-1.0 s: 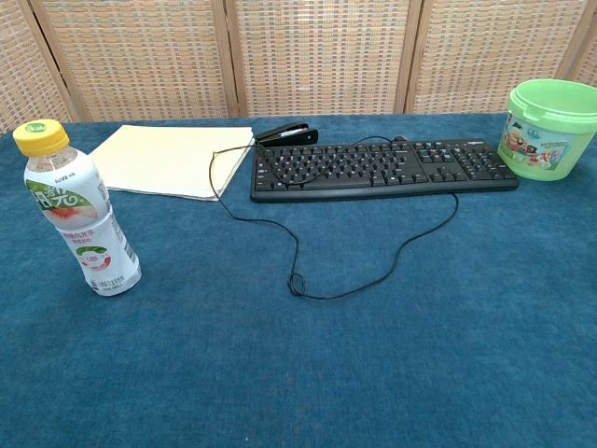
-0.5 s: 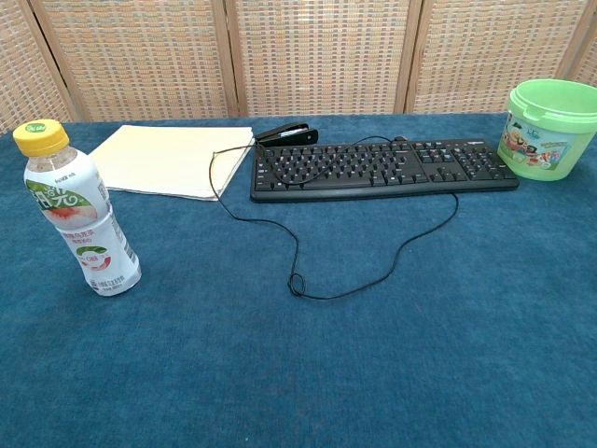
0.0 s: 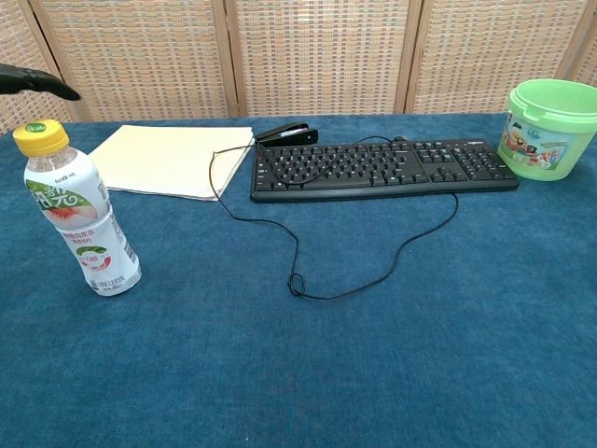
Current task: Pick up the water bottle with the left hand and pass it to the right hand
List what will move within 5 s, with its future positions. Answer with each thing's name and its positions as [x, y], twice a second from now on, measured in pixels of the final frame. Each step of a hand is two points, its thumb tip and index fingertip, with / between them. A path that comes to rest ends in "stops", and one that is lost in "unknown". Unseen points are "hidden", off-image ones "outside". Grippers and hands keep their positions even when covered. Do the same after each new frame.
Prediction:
white drink bottle with yellow cap: [79, 212] [79, 212] [72, 213] [84, 180] [170, 91] [308, 70] [402, 63] [407, 52] [426, 44] [457, 42] [492, 40]
left robot hand: [0, 194]/[80, 97] [53, 209]/[130, 110] [60, 205]/[84, 167] [73, 172]/[95, 132] [154, 68]/[172, 30] [308, 31]/[317, 0] [423, 18]/[421, 0] [453, 3]/[438, 0] outside outside [0, 61]/[70, 10]
right robot hand: outside outside outside outside outside [465, 133]/[439, 65] [373, 109]/[375, 58] [356, 88]/[360, 62] [380, 74]/[394, 52] [409, 66]/[427, 46] [442, 68]/[459, 48]

